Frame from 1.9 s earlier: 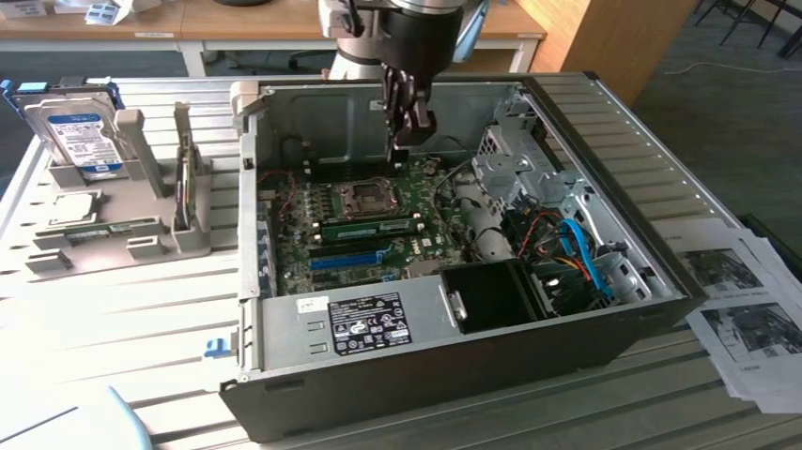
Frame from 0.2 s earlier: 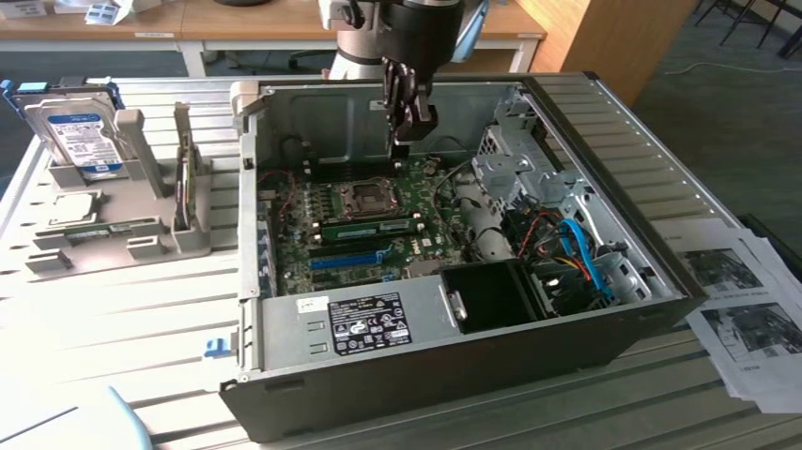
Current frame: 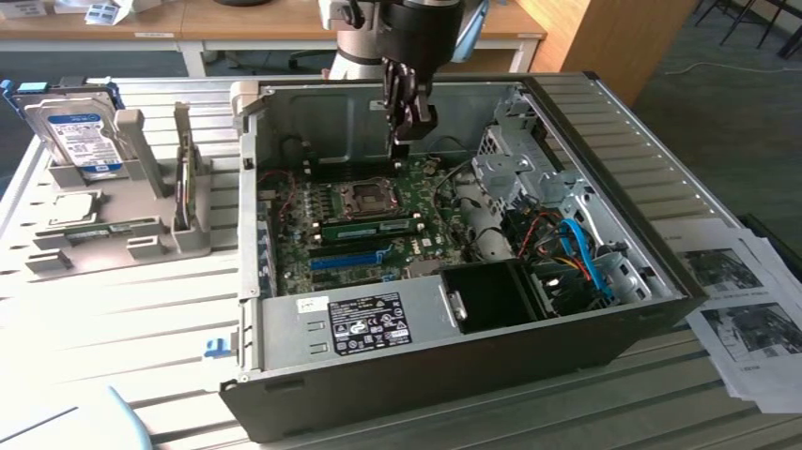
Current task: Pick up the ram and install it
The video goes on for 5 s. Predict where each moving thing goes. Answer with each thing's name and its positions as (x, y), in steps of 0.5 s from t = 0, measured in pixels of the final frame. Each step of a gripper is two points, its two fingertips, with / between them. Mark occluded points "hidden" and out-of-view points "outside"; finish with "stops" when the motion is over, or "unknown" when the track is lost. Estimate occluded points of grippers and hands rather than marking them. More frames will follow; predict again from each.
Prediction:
black robot gripper: (400, 157)/(399, 153) (400, 157)/(399, 153) (403, 157)/(402, 152) (409, 156)/(407, 151) (416, 155)/(415, 150) (421, 154)/(420, 149) (424, 154)/(422, 149) (424, 155)/(422, 150) (423, 158)/(422, 153) stops

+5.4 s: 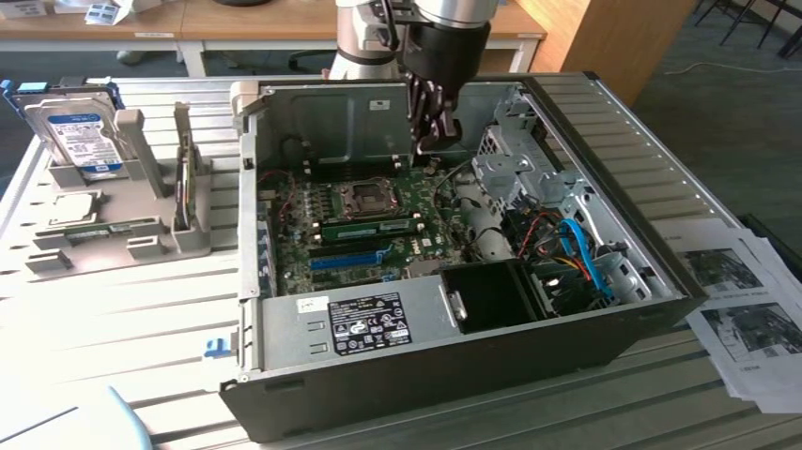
black robot gripper: (421, 166)/(420, 161) (420, 169)/(419, 164) (420, 173)/(419, 167) (419, 175)/(418, 170) (419, 178)/(417, 173) (419, 179)/(417, 174) (418, 182)/(417, 176) (417, 184)/(416, 179) (417, 187)/(416, 182) stops

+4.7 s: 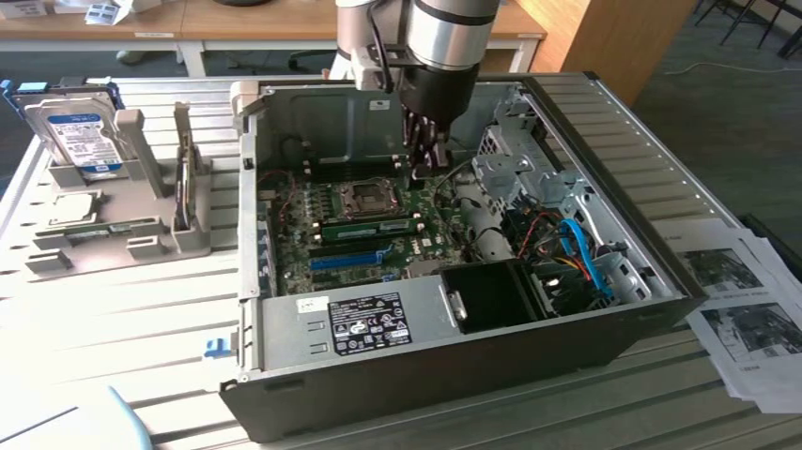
black robot gripper: (416, 190)/(415, 185) (416, 192)/(414, 187) (415, 195)/(414, 190) (415, 197)/(414, 192) (414, 199)/(413, 194) (414, 202)/(412, 197) (414, 205)/(412, 200) (413, 207)/(412, 202) (412, 209)/(411, 204) stops

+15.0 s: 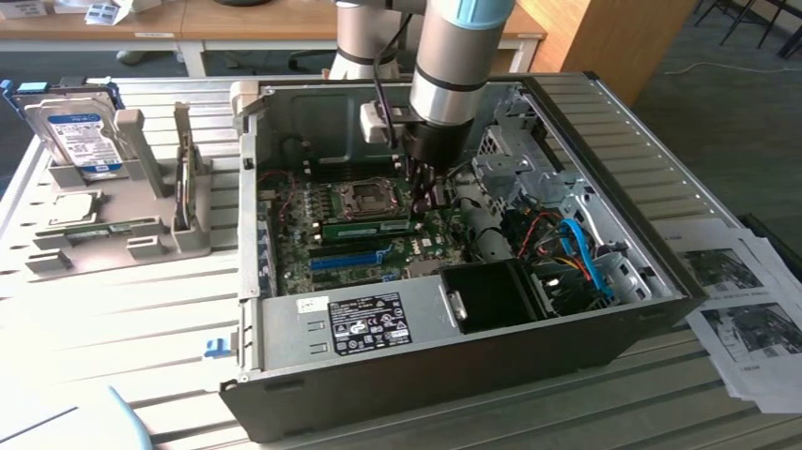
black robot gripper: (416, 222)/(415, 217) (417, 218)/(416, 213) (418, 215)/(417, 210) (418, 214)/(417, 209) (418, 214)/(416, 209) (413, 214)/(412, 209) (407, 215)/(406, 210) (400, 215)/(399, 210) (394, 216)/(392, 211) (387, 216)/(385, 211) (379, 217)/(377, 212)

